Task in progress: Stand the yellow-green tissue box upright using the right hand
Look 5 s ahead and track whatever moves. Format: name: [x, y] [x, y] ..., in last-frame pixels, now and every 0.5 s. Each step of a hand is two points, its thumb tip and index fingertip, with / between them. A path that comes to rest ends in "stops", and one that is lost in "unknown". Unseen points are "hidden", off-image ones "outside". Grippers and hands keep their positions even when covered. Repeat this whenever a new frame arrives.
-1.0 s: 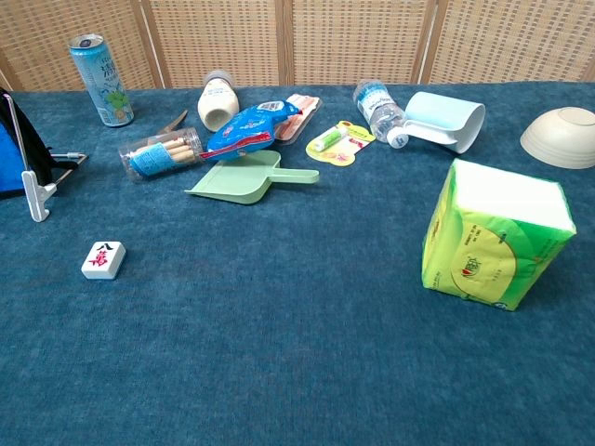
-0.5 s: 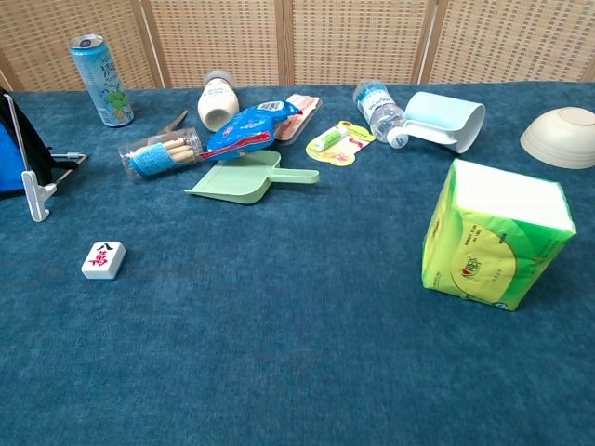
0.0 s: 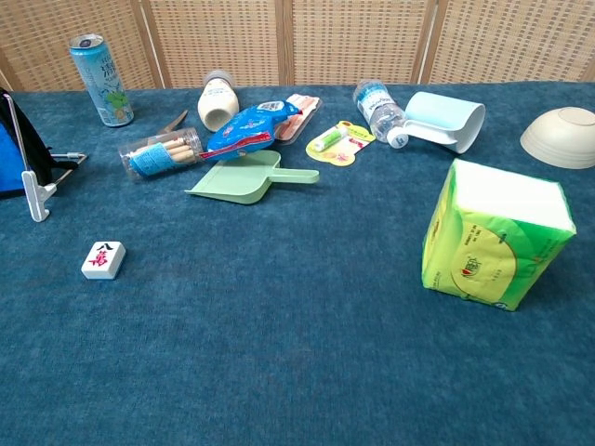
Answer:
yellow-green tissue pack: [494, 234] [494, 234] [494, 234] [494, 234] [495, 241] [456, 216] [406, 202] [398, 207] [428, 210] [490, 229] [522, 244]
five-fingered robot hand: outside [541, 206]/[470, 77] [479, 234]/[412, 115] [457, 239]/[402, 144] [452, 232]/[430, 195] [424, 202]/[408, 171] [385, 188]/[373, 159] [389, 197]/[374, 167] [445, 183]/[389, 133] [499, 223]/[428, 128] [538, 263]/[461, 132]

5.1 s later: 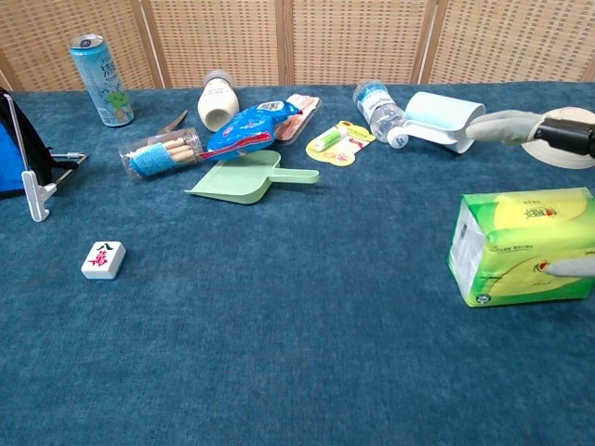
yellow-green tissue pack: [526, 246] [526, 246] [525, 244] [525, 239] [512, 229] [475, 213] [464, 216] [497, 233] [532, 240] [540, 241] [540, 241]
five-fingered robot hand: [545, 269]/[467, 132] [533, 275]/[448, 163] [510, 252]/[447, 186] [506, 237]/[452, 200] [509, 227]/[449, 187] [490, 197]/[438, 150] [494, 183]/[464, 138] [541, 204]/[511, 152] [584, 208]/[541, 133] outside outside

